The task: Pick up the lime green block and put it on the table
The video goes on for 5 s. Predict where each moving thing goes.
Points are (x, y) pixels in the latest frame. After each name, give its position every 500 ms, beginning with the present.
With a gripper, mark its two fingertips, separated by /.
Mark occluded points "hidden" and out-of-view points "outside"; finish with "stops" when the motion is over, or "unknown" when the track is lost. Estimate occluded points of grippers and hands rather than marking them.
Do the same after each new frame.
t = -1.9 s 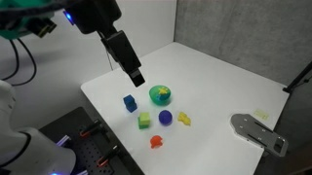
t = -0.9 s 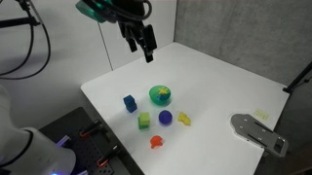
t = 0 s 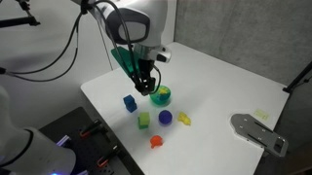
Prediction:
lime green block: (145, 119) (145, 119) (145, 119) (145, 119) (145, 119) (145, 119) (144, 114) (141, 104) (138, 94) (137, 84) (137, 82)
gripper: (144, 95)/(135, 83) (147, 111)/(140, 98) (146, 114)/(140, 101) (147, 118)/(142, 105) (146, 120)/(140, 108) (146, 123)/(141, 111) (145, 122)/(141, 114) (142, 113)/(138, 107) (139, 96)/(135, 91) (138, 85)/(133, 81) (141, 84)/(136, 81)

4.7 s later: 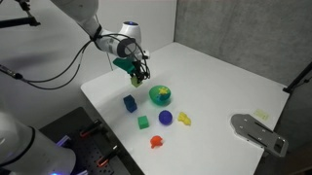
lime green block: (136, 81) (138, 82) (139, 83) (140, 85) (141, 88) (142, 89) stops
gripper: (138, 84)/(133, 81) (142, 84)/(137, 81) (141, 85)/(137, 82) (142, 86)/(137, 84) (142, 89)/(137, 87) (145, 89)/(137, 86) (148, 86)/(138, 83) (150, 83)/(141, 79) (155, 81)/(145, 76) (156, 86)/(146, 79) (151, 80)/(141, 72)

